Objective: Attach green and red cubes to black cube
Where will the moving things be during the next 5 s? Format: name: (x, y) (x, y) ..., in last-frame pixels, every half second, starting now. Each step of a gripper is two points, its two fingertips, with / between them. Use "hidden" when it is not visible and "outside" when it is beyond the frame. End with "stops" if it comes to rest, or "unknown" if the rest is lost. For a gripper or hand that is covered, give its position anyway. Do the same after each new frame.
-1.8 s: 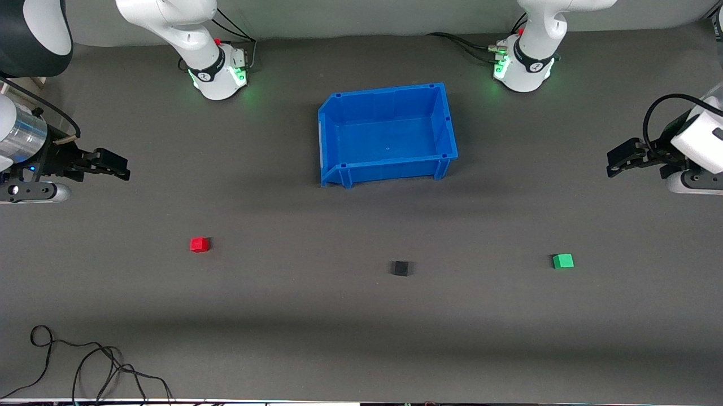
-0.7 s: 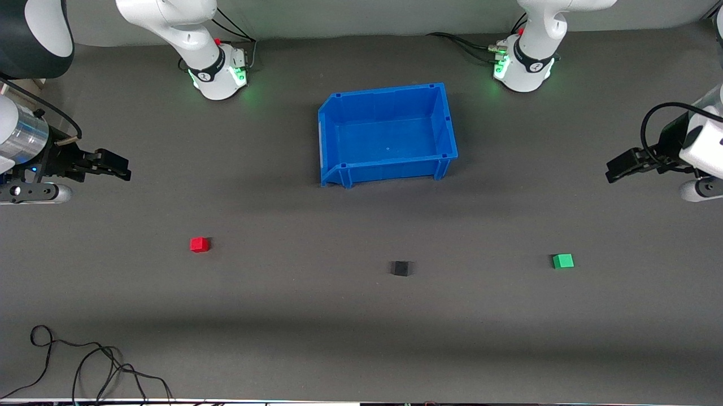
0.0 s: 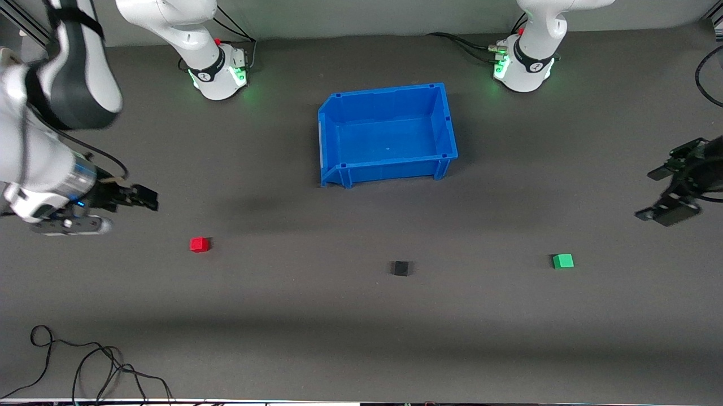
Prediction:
red cube: (200, 245) (200, 245) (200, 245) (200, 245) (200, 245) (200, 245) (200, 245) (204, 247) (225, 255) (258, 266) (307, 270)
green cube: (563, 261) (563, 261) (563, 261) (563, 261) (563, 261) (563, 261) (563, 261) (563, 261) (555, 263) (537, 266) (477, 269)
robot's left gripper: (637, 215)/(649, 179) (685, 235)/(666, 192) (642, 267)/(626, 228) (603, 278)/(594, 243) (589, 283)/(580, 250) (575, 279)/(567, 248) (573, 277)/(564, 247) (568, 273)/(561, 251) (567, 272)/(563, 259) (540, 275)/(538, 261) (477, 277)/(476, 263)
robot's right gripper: (116, 207)/(154, 206) (152, 229)/(185, 228) (180, 244)/(209, 243) (189, 249)/(216, 249) (192, 251)/(215, 251) (195, 252)/(211, 252) (197, 252)/(209, 252) (194, 252)/(206, 254) (216, 255)/(223, 264) (255, 263)/(257, 276) (304, 267)/(304, 280)

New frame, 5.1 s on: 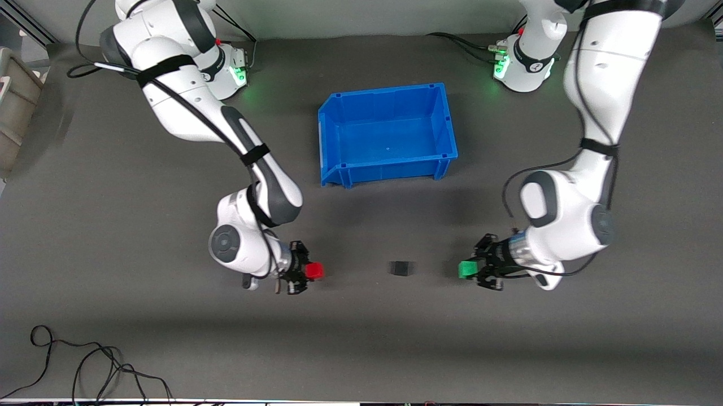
red cube: (314, 271) (343, 264) (355, 258) stops
green cube: (468, 270) (435, 274) (419, 270) (412, 268) (399, 262) (390, 259) (389, 257) (390, 257) (389, 257) (385, 260) (384, 262)
black cube: (400, 268) (400, 268) (401, 269) (397, 269) (384, 263) (375, 260) stops
robot's left gripper: (470, 278)/(469, 264) (433, 283)/(431, 269) (416, 278)/(415, 266) (412, 277)/(410, 264) (396, 268)/(395, 256) (389, 267)/(388, 255) (389, 265)/(388, 253) (394, 276)/(392, 247) (431, 292)/(427, 260) (487, 288)/(487, 254) (560, 271)/(570, 239)
robot's right gripper: (310, 267)/(309, 280) (342, 260)/(340, 273) (354, 252)/(352, 265) (354, 252)/(352, 265) (352, 254)/(349, 267) (351, 258)/(349, 270) (353, 260)/(350, 272) (356, 259)/(354, 271) (359, 255)/(358, 268) (354, 258)/(353, 273) (351, 256)/(347, 284)

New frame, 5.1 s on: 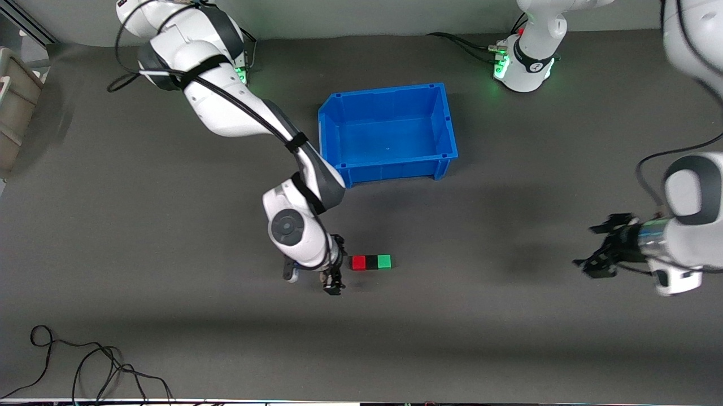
robot's left gripper: (577, 262)/(592, 231) (633, 203)/(666, 184) (650, 165)/(691, 153) (642, 152)/(695, 153) (621, 161)/(672, 161) stops
robot's right gripper: (343, 256)/(341, 286) (297, 229)/(305, 263) (192, 179)/(216, 209) (115, 169)/(151, 177) (99, 188)/(139, 190) (91, 190)/(132, 193) (75, 187)/(114, 192) (74, 184)/(114, 188) (75, 183)/(114, 187) (89, 183)/(129, 185) (95, 182)/(135, 185)

